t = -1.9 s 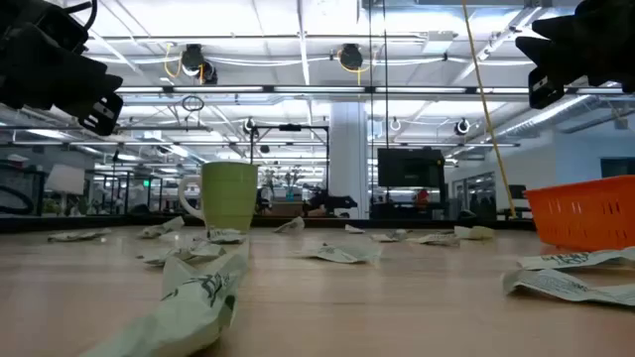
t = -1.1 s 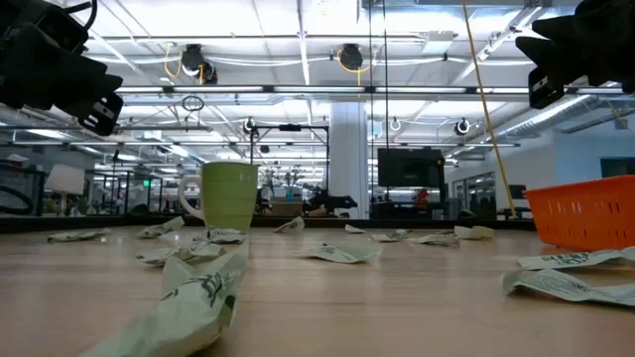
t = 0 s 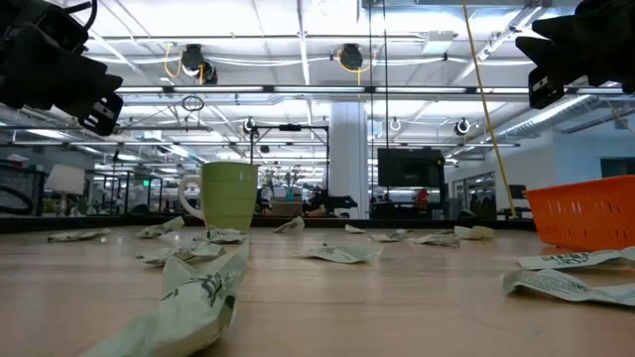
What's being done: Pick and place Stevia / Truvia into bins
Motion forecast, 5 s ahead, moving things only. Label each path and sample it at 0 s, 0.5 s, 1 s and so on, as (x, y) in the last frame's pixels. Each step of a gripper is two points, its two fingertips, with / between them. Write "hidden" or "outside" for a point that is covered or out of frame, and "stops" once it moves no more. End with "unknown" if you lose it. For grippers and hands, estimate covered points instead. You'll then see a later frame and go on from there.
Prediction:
robot's left gripper: (117, 85)/(102, 75) (117, 85)/(102, 75) (117, 85)/(102, 75) (117, 85)/(102, 75) (134, 87)/(122, 81) (143, 42)/(133, 33) outside outside outside outside outside
robot's right gripper: (541, 39)/(527, 52) (541, 39)/(527, 52) (541, 39)/(527, 52) (541, 39)/(527, 52) (541, 39)/(527, 52) (541, 39)/(527, 52) (541, 39)/(527, 52) outside outside outside outside

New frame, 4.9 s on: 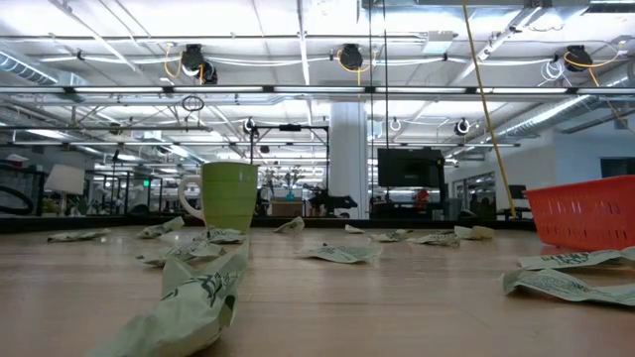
pale green sweetener packet: (474, 233) (474, 233) (474, 233) (475, 214) (475, 194) (527, 148) (605, 96) hidden hidden hidden hidden
pale green sweetener packet: (456, 233) (456, 233) (456, 233) (456, 233) (456, 233) (456, 233) (456, 233) (456, 233) (456, 233) (456, 233) (465, 202)
robot's right gripper: outside (419, 125)/(422, 129) (461, 209)/(464, 209) (468, 238)/(472, 235) (476, 249)/(477, 248) (491, 104)/(491, 104) outside (614, 170)/(619, 176) (449, 163)/(455, 166) (457, 239)/(463, 233) (469, 237)/(470, 237)

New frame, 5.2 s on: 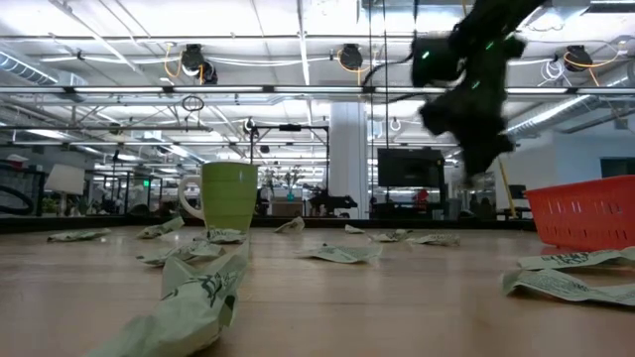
pale green sweetener packet: (354, 229) (354, 229) (354, 229) (354, 229) (354, 229) (354, 229) (354, 227) (390, 157) (622, 120) hidden hidden
orange plastic basket: (587, 213) (587, 213) (587, 213) (587, 213) (587, 213) (587, 213) (587, 213) (587, 213) (587, 213) (595, 202) (591, 213)
robot's right gripper: (480, 193)/(480, 193) (610, 161)/(610, 161) (615, 199)/(617, 202) (420, 59)/(424, 78) (339, 124)/(346, 135) (356, 217)/(366, 220) (371, 253)/(375, 253) (383, 153)/(383, 153) outside outside (633, 197)/(629, 203)

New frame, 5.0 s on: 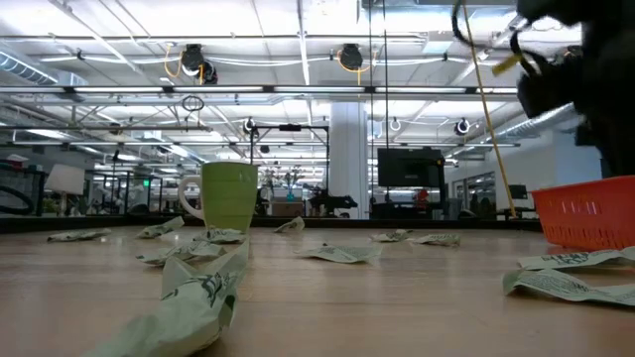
pale green sweetener packet: hidden hidden hidden hidden hidden hidden hidden hidden hidden (290, 72) (510, 69)
robot's left gripper: outside (179, 57)/(186, 49) (48, 100)/(65, 104) outside outside outside outside outside outside (314, 42)/(314, 42) (537, 57)/(537, 57)
robot's right gripper: (633, 197)/(629, 203) (420, 58)/(419, 68) outside/(408, 9) outside/(433, 4) outside/(420, 16) outside/(417, 7) outside/(417, 7) outside/(417, 7) outside/(417, 7) outside/(415, 6) (418, 7)/(422, 18)

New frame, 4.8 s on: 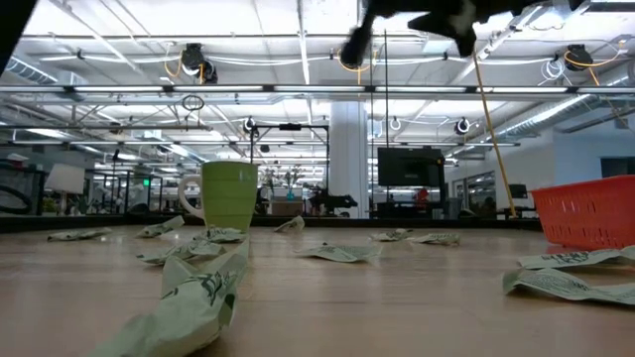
pale green sweetener packet: (462, 18) (580, 145) (595, 173) hidden hidden hidden hidden hidden hidden hidden hidden
pale green sweetener packet: (436, 240) (436, 240) (436, 240) (436, 240) (436, 240) (433, 240) (428, 239) (423, 239) (424, 238) (427, 166) (585, 177)
robot's left gripper: (469, 13)/(469, 12) (584, 135)/(585, 134) (590, 158)/(603, 146) (550, 104)/(563, 83) (328, 28)/(329, 27) outside stops
robot's right gripper: (412, 8)/(413, 23) outside outside outside (451, 9)/(446, 24) (462, 166)/(454, 179) (440, 243)/(439, 245) (405, 214)/(410, 219) (422, 258)/(423, 255) (422, 174)/(422, 175) (577, 181)/(577, 181)

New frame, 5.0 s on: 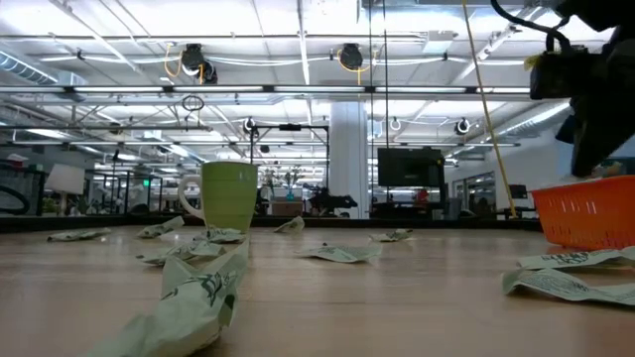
pale green sweetener packet: (391, 236) (391, 236) (391, 236) (388, 236) (384, 235) (442, 168) (501, 100) hidden hidden hidden hidden
robot's right gripper: (577, 181)/(577, 181) (584, 205)/(580, 209) (429, 103)/(425, 108) (400, 227)/(390, 223) (393, 280)/(389, 275) (376, 176)/(376, 176) (625, 142)/(625, 142) (623, 199)/(608, 202) (450, 87)/(444, 92) (343, 160)/(341, 164) (295, 214)/(300, 212)

